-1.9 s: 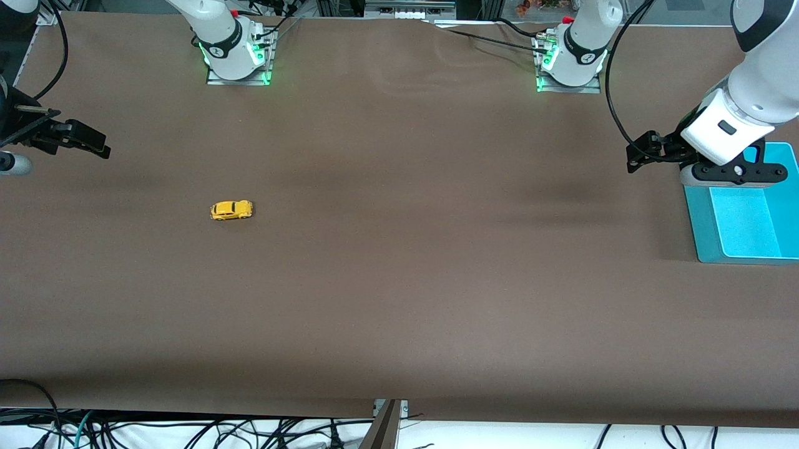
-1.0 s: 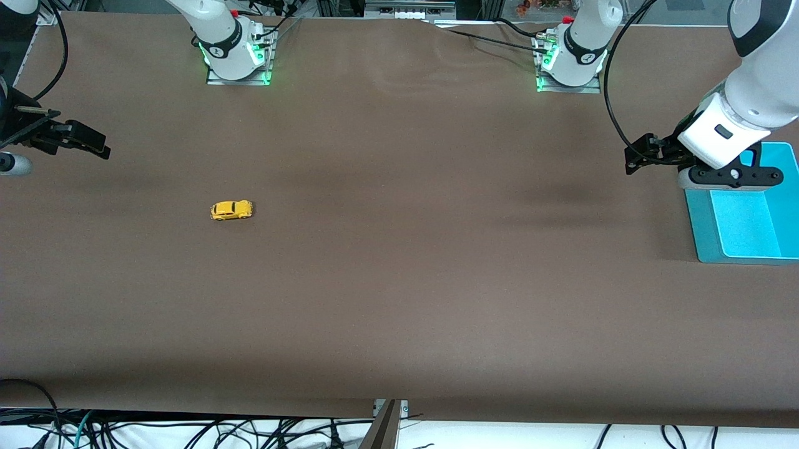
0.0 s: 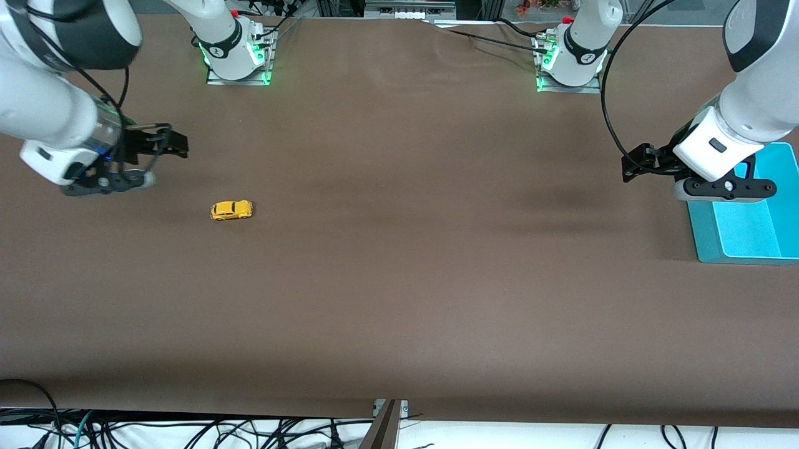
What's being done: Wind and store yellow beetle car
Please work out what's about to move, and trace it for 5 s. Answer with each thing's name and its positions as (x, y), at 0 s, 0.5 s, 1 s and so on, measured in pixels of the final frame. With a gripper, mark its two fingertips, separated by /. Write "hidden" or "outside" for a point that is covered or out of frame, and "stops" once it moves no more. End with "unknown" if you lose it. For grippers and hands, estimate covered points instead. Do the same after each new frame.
robot's left gripper: (627, 177)/(674, 178) (626, 177)/(674, 178) (626, 177)/(674, 178) (626, 177)/(674, 178) (626, 177)/(673, 178) (610, 173)/(658, 177) stops
robot's right gripper: (136, 160)/(181, 154) (170, 192)/(199, 163) (198, 217)/(212, 183) (218, 226)/(225, 193) (222, 224)/(226, 194) (222, 222)/(225, 193) (225, 215)/(226, 203) (217, 216)/(218, 204) (168, 217)/(171, 205) (163, 218)/(166, 204) (167, 226)/(172, 197)

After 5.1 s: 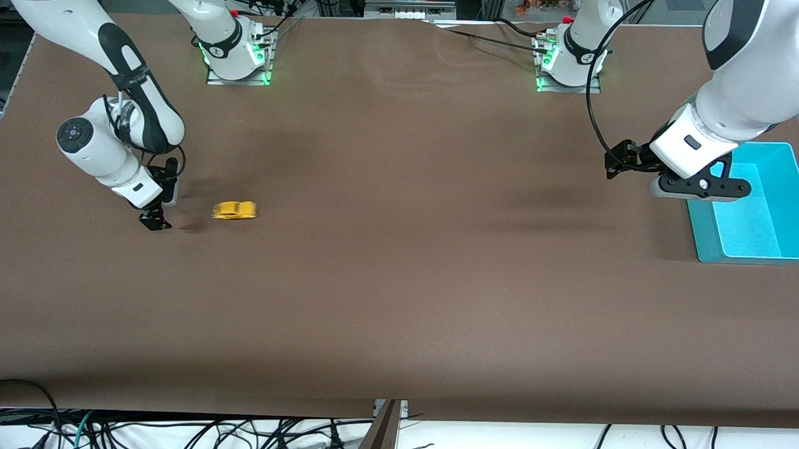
yellow beetle toy car: (235, 211) (406, 202) (557, 193) (662, 183) (662, 183) (662, 183) (662, 183) (662, 183) (662, 184) (666, 189) (674, 185)
robot's left gripper: (611, 174)/(658, 177) (611, 174)/(658, 177) (610, 169)/(658, 173) (623, 168)/(670, 177) (642, 177)/(685, 196) (652, 171)/(681, 200) (662, 167)/(678, 197) (667, 165)/(682, 193) (659, 174)/(671, 199) (662, 183)/(669, 198) (667, 173)/(673, 189)
robot's right gripper: (167, 226)/(171, 198) (163, 231)/(171, 201) (156, 238)/(174, 206) (167, 225)/(200, 201) (150, 193)/(192, 181) (112, 185)/(158, 176) (53, 179)/(100, 178) (33, 165)/(87, 164) (38, 161)/(91, 164) stops

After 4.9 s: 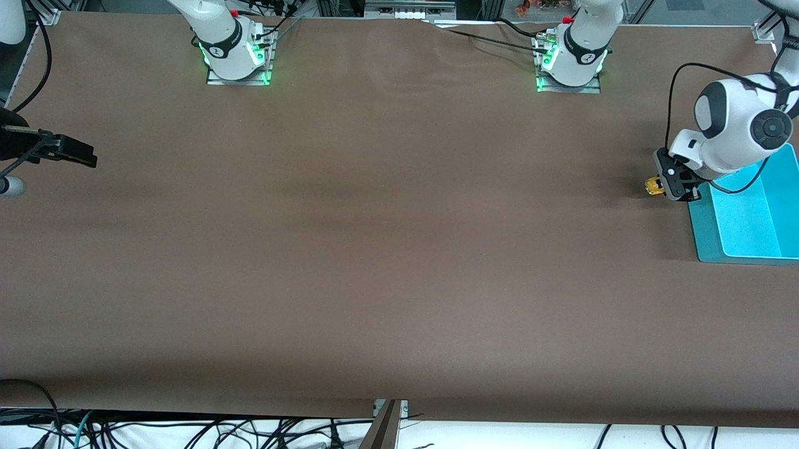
yellow beetle toy car: (667, 186) (709, 184) (747, 183) (738, 190) (733, 194) (733, 195) hidden hidden (733, 195) stops
robot's left gripper: (664, 176)/(670, 192) (706, 167)/(713, 185) (750, 173)/(755, 190) (738, 183)/(741, 199) (760, 178)/(768, 209) (788, 159)/outside (730, 174)/(757, 211) (675, 168)/(716, 198) (658, 170)/(706, 182) (645, 163)/(692, 167) (646, 164)/(693, 167)

